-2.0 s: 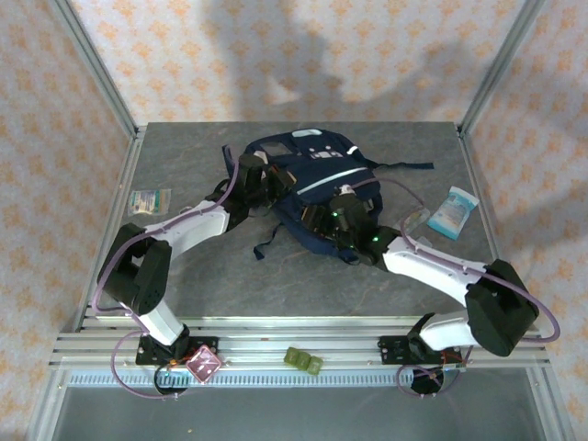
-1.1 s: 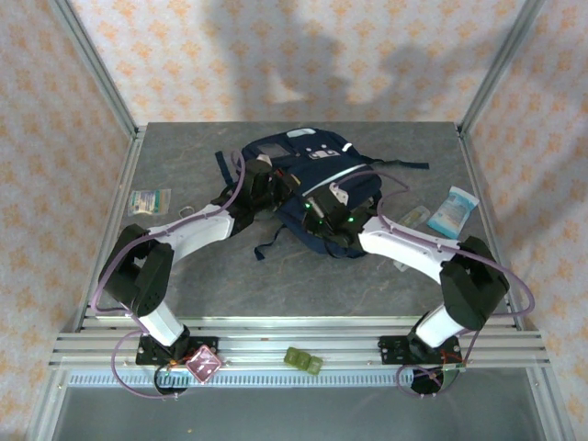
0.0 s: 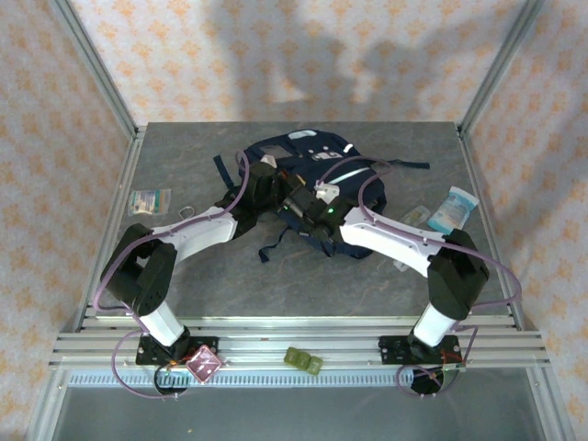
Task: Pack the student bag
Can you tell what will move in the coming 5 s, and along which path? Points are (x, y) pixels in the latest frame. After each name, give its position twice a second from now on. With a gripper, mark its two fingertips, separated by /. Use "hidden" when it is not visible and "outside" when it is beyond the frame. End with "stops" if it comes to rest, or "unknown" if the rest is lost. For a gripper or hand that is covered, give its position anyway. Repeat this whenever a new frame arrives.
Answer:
left gripper: (300, 187)/(303, 184) (299, 192)/(302, 188) (290, 197)/(294, 193) (283, 189)/(286, 185) (279, 186)/(284, 178) (274, 207)/(280, 197) (280, 208)/(283, 203) (275, 203)/(277, 199) (277, 205)/(279, 202) (279, 208)/(281, 204) (272, 205)/(275, 201)
right gripper: (284, 205)/(288, 200) (304, 220)/(307, 215) (330, 232)/(332, 228) (331, 237)/(331, 227) (309, 243)/(306, 226) (293, 238)/(291, 222) (307, 239)/(306, 227) (326, 239)/(326, 230) (313, 237)/(312, 227) (299, 234)/(299, 224) (324, 222)/(326, 218)

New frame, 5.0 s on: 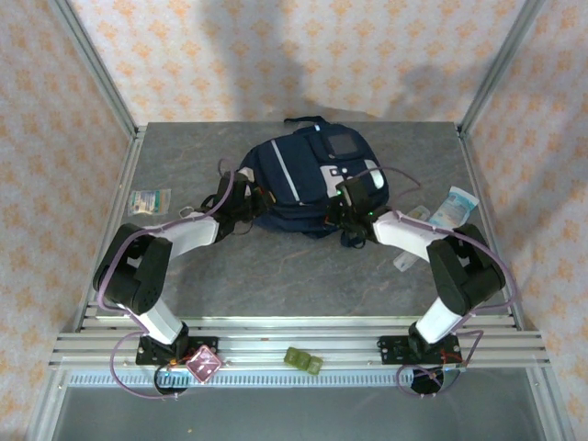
navy blue backpack: (314, 179) (316, 190) (313, 193) (312, 190) (311, 189) (311, 190) (312, 189) (315, 187) (316, 188) stops
left gripper: (272, 205)/(275, 201) (260, 195)/(263, 191) (256, 209)/(266, 198) (263, 211)/(268, 202) (273, 211)/(277, 201) (289, 209)/(294, 194) (293, 219)/(297, 208) (282, 211)/(284, 208) (269, 210)/(272, 206) (275, 215)/(277, 209) (280, 220)/(283, 211)
right gripper: (324, 222)/(326, 218) (305, 230)/(305, 220) (309, 208)/(300, 196) (306, 206)/(299, 197) (305, 201)/(300, 194) (307, 191)/(303, 186) (307, 190)/(303, 184) (309, 185)/(304, 178) (309, 184)/(303, 175) (307, 197)/(301, 186) (305, 210)/(299, 196)

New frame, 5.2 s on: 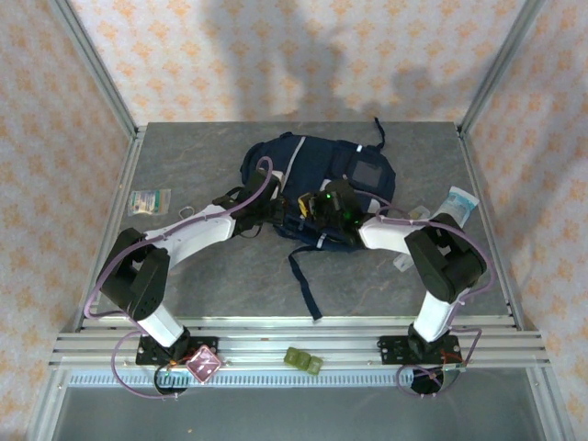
navy blue backpack: (320, 190) (322, 191) (325, 191) (327, 191) (329, 192) (316, 191) (311, 185) (303, 183) (298, 183) stops
left gripper: (282, 221)/(285, 212) (286, 223)/(290, 211) (290, 224)/(296, 211) (291, 226)/(296, 216) (280, 220)/(283, 214) (278, 232)/(281, 226) (278, 233)/(280, 228) (292, 236)/(295, 232) (302, 236)/(307, 225) (304, 236)/(309, 221) (266, 230)/(268, 217)
right gripper: (304, 215)/(299, 200) (309, 215)/(304, 201) (315, 214)/(309, 203) (318, 213)/(312, 202) (316, 212)/(311, 201) (315, 208)/(311, 200) (325, 200)/(322, 194) (329, 176)/(326, 170) (335, 200)/(323, 183) (329, 218)/(316, 201) (321, 210)/(315, 202)

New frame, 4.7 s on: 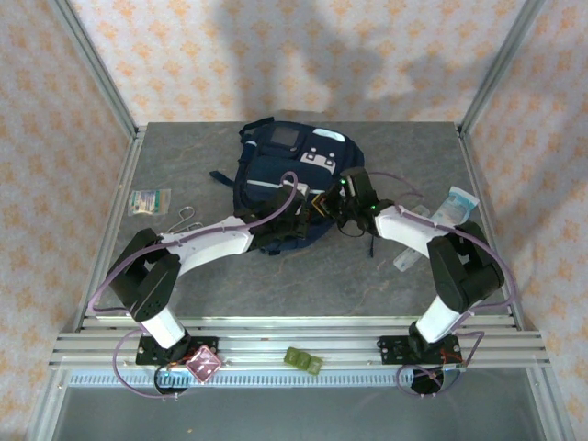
clear plastic ruler: (413, 254) (413, 254) (413, 254) (413, 254) (413, 254) (413, 254) (413, 254) (413, 254) hidden (393, 245) (372, 238)
left gripper: (304, 236)/(309, 222) (270, 232)/(272, 223) (284, 237)/(286, 231) (286, 235)/(290, 224) (280, 230)/(285, 219) (299, 224)/(303, 219) (299, 211)/(302, 206) (297, 204)/(300, 200) (296, 202)/(299, 198) (295, 200)/(296, 195) (293, 198)/(295, 193)
right gripper: (322, 216)/(312, 202) (326, 198)/(321, 190) (328, 189)/(321, 180) (318, 200)/(310, 190) (317, 191)/(309, 178) (333, 189)/(322, 172) (375, 205)/(366, 192) (392, 241)/(383, 228) (390, 256)/(383, 247) (377, 237)/(372, 229) (337, 216)/(331, 204)

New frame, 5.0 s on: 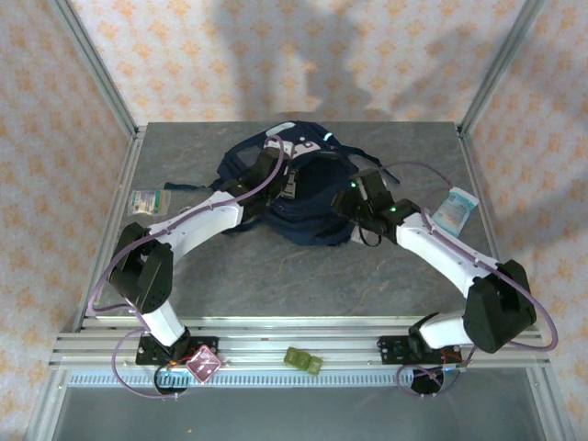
clear plastic ruler: (372, 238) (371, 238) (369, 238) (351, 222) (333, 206) (314, 190) stops
translucent stationery case: (411, 222) (411, 222) (411, 222) (411, 222) (411, 222) (411, 222) hidden hidden hidden (334, 205) (322, 190)
left gripper: (293, 198)/(295, 193) (278, 193)/(280, 188) (280, 196)/(282, 191) (288, 199)/(290, 194) (296, 202)/(298, 198) (304, 206)/(306, 201) stops
right gripper: (337, 216)/(331, 204) (354, 240)/(343, 228) (354, 242)/(349, 236) (340, 227)/(336, 220) (326, 212)/(323, 204) (312, 197)/(310, 188) (366, 220)/(358, 209) (389, 233)/(381, 223) (372, 233)/(367, 226) (342, 230)/(339, 223) (315, 195)/(313, 186)

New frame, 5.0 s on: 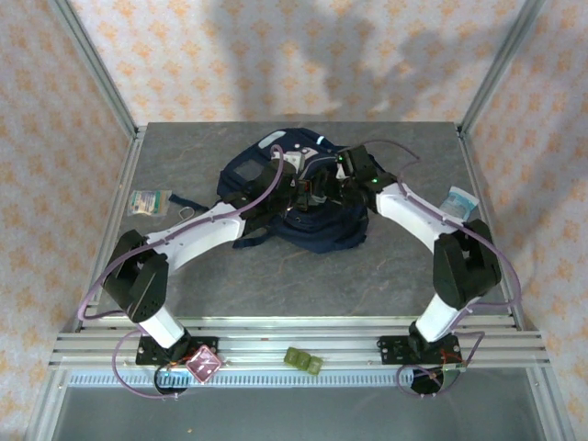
navy blue backpack: (298, 189) (300, 192) (304, 190) (309, 188) (313, 189) (313, 189) (314, 189) (316, 190) (319, 192) stops
left gripper: (305, 209)/(308, 205) (313, 213)/(317, 204) (312, 216)/(319, 197) (304, 212)/(308, 202) (303, 207)/(306, 201) (304, 205)/(308, 199) (303, 201)/(306, 196) (300, 193)/(303, 187) (288, 198)/(294, 184) (292, 212)/(296, 202) (294, 214)/(297, 207)
right gripper: (315, 195)/(313, 186) (338, 211)/(336, 198) (337, 238)/(336, 226) (326, 238)/(327, 227) (313, 230)/(316, 219) (307, 221)/(309, 211) (309, 223)/(309, 214) (313, 236)/(312, 227) (301, 238)/(300, 228) stops

